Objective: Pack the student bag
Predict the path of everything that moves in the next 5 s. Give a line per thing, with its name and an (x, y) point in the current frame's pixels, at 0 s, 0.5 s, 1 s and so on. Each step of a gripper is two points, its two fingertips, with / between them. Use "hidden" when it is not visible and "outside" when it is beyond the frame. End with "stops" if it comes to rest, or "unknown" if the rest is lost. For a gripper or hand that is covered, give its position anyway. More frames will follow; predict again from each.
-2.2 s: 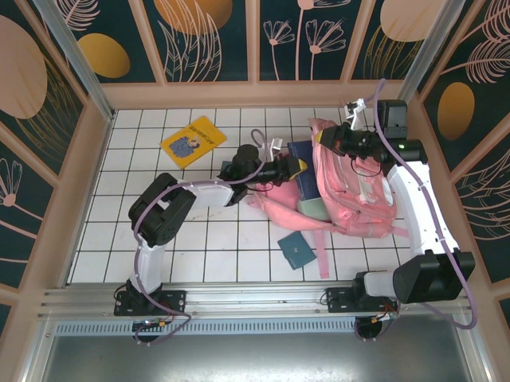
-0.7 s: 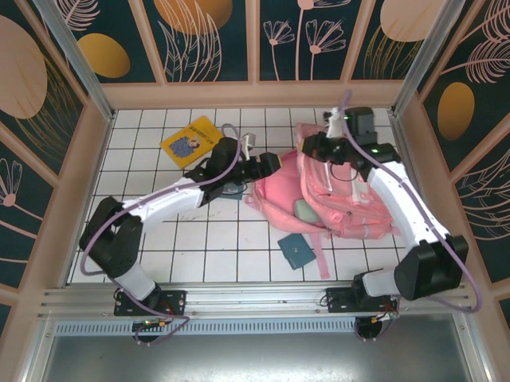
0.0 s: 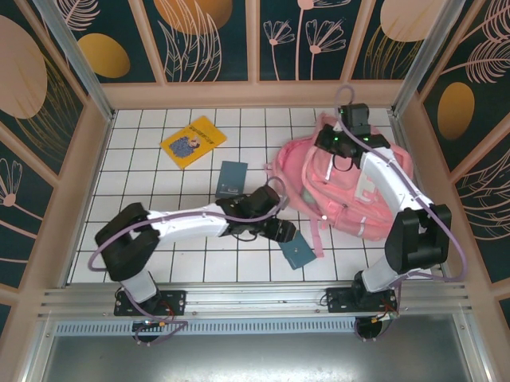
pink backpack: (344, 183) (352, 181) (357, 180) (357, 180) (357, 180) (357, 180) (357, 180) (350, 181) (340, 182) (330, 184) (328, 184)
pale green case: (316, 198) (320, 194) (324, 192) (324, 192) (323, 192) (323, 193) (323, 195) (318, 197) (312, 200) (306, 204) (304, 203)
small teal wallet: (296, 250) (296, 250) (296, 250) hidden hidden hidden hidden hidden hidden (292, 169) (302, 161)
robot's left gripper: (275, 227)/(291, 232) (303, 235)/(319, 252) (307, 241)/(319, 262) (291, 233)/(301, 252) (283, 239)/(290, 252) (285, 238)/(285, 239) (281, 220)/(282, 221) (254, 179)/(254, 180) (269, 168)/(269, 168) (280, 165)/(280, 165) (297, 157)/(297, 157)
robot's right gripper: (320, 139)/(320, 140) (336, 133)/(337, 134) (338, 133)/(338, 134) (336, 134)/(336, 134) (335, 134)/(335, 134) (334, 135)/(334, 135) (332, 135)/(333, 135) (322, 136)/(323, 137) (307, 140)/(307, 141) (307, 134)/(308, 134) (308, 132)/(308, 133)

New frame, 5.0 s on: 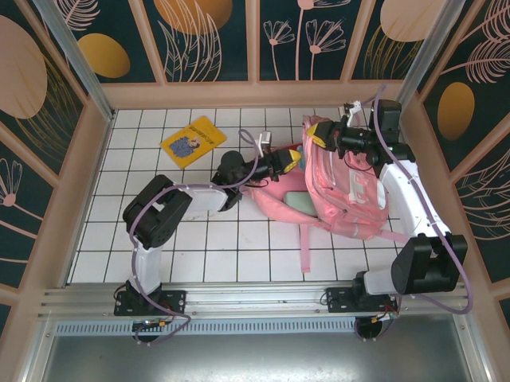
teal notebook: (231, 180) (231, 180) (231, 180) (231, 180) (231, 180) (231, 180) (231, 180) (231, 180) (230, 182) (225, 193) (224, 198)
robot's left gripper: (299, 156)/(299, 156) (326, 171)/(326, 171) (324, 179)/(333, 171) (293, 161)/(304, 155) (218, 156)/(236, 145) (212, 169)/(229, 160) (198, 180)/(214, 167) (205, 208)/(215, 191) (205, 212)/(216, 195) stops
robot's right gripper: (308, 132)/(308, 133) (308, 131)/(308, 131) (311, 130)/(311, 131) (317, 131)/(317, 132) (317, 128)/(317, 128) (286, 141)/(298, 143) (235, 139)/(252, 137) (231, 149)/(245, 148) (229, 164)/(242, 162) (225, 181)/(236, 181) (226, 184)/(233, 188)

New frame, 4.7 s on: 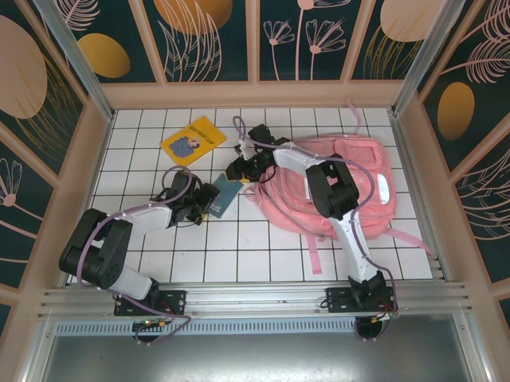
teal notebook: (223, 196) (224, 198) (230, 182) (231, 165) (230, 152) (225, 153) (212, 156) (199, 158) (191, 160) (194, 162) (198, 164)
robot's left gripper: (206, 212)/(217, 195) (206, 212)/(217, 195) (199, 202)/(209, 185) (208, 174)/(213, 160) (218, 162)/(217, 151) (220, 160)/(220, 158) (195, 158)/(196, 156) (182, 165)/(184, 163) (184, 166)/(185, 164) (187, 168)/(189, 166) (190, 168)/(192, 167)
robot's right gripper: (227, 181)/(236, 182) (224, 192)/(230, 197) (234, 182)/(236, 183) (241, 152)/(242, 153) (236, 151)/(237, 153) (237, 152)/(238, 154) (266, 159)/(278, 161) (261, 213)/(274, 207) (270, 210)/(281, 204) (279, 212)/(288, 207) (286, 197)/(287, 196)

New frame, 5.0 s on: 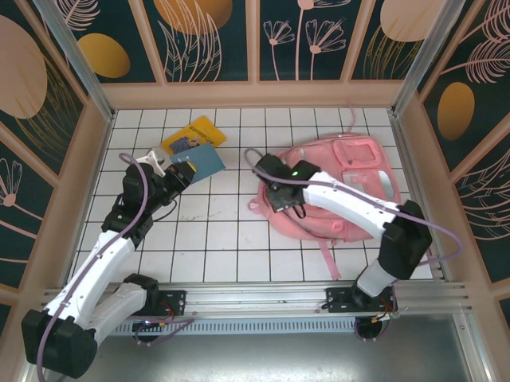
teal notebook: (198, 164) (248, 171) (295, 174) hidden hidden hidden hidden hidden hidden hidden hidden
yellow book: (193, 142) (193, 142) (193, 142) (193, 142) (193, 142) (193, 142) (193, 141) (193, 141) (194, 140) (201, 136) (210, 136)
robot's left gripper: (190, 168)/(192, 167) (233, 177)/(235, 176) (280, 176)/(281, 175) (328, 174)/(329, 172) (342, 181)/(353, 172) (303, 177)/(315, 166) (225, 150)/(243, 136) (169, 156)/(183, 135) (168, 156)/(178, 135) (169, 142)/(180, 123) (192, 133)/(207, 118)
robot's right gripper: (286, 197)/(287, 197) (312, 163)/(313, 163) (318, 164)/(318, 164) (316, 165)/(316, 165) (317, 161)/(317, 162) (323, 162)/(323, 162) (292, 175)/(302, 176) (260, 143)/(275, 145) (233, 129)/(244, 132) (230, 126)/(239, 131) (230, 128)/(239, 132)

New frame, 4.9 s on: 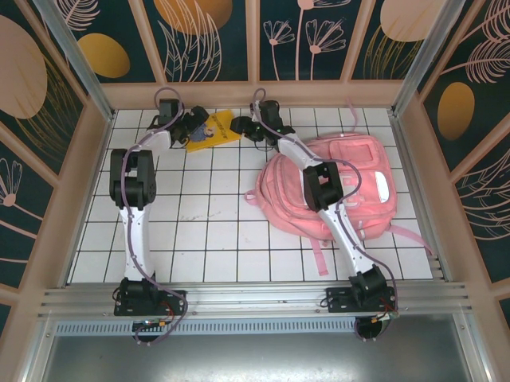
yellow book: (210, 131) (210, 150) (205, 155) (205, 155) (205, 155) (204, 155) (203, 157) (199, 161) (195, 164) (191, 170) (189, 170)
robot's left gripper: (189, 132)/(204, 117) (195, 153)/(208, 137) (154, 145)/(170, 126) (170, 158)/(184, 140) (179, 155)/(192, 137) (179, 155)/(192, 137) (178, 155)/(192, 138) (153, 168)/(164, 144) (178, 192)/(180, 168) (182, 188)/(182, 170) (184, 178)/(184, 175)
robot's right gripper: (230, 127)/(239, 131) (231, 149)/(240, 152) (228, 163)/(240, 165) (225, 145)/(237, 148) (226, 147)/(235, 151) (222, 148)/(228, 151) (224, 151)/(226, 152) (223, 158)/(224, 159) (213, 161)/(214, 162) (211, 167)/(212, 168) (213, 169)/(213, 170)

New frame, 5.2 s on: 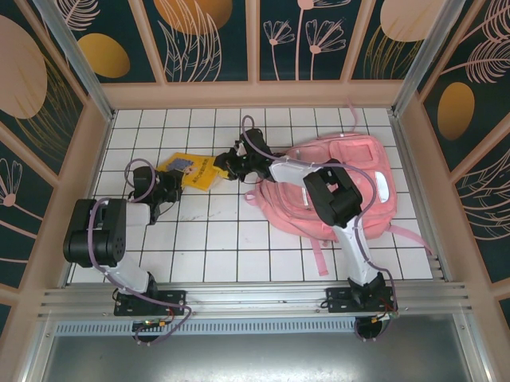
yellow book: (189, 170) (181, 149) (183, 162) (185, 164) (188, 166) (190, 167) (228, 161) (267, 156) (291, 155) (309, 169) hidden
robot's left gripper: (184, 178)/(184, 175) (174, 154)/(175, 151) (176, 167)/(178, 165) (179, 170)/(181, 168) (180, 170)/(182, 169) (183, 171)/(184, 169) (217, 165)/(218, 164) (256, 156)/(257, 154) (283, 158)/(284, 156) (306, 174)/(307, 172) (324, 171)/(325, 169)
robot's right gripper: (212, 166)/(216, 171) (234, 141)/(245, 144) (261, 183)/(273, 181) (263, 201)/(274, 197) (274, 202)/(276, 201) (281, 188)/(281, 188) (311, 152)/(312, 152) (317, 156)/(317, 156) (319, 155)/(319, 155) (319, 155)/(320, 155) (315, 157)/(316, 157)

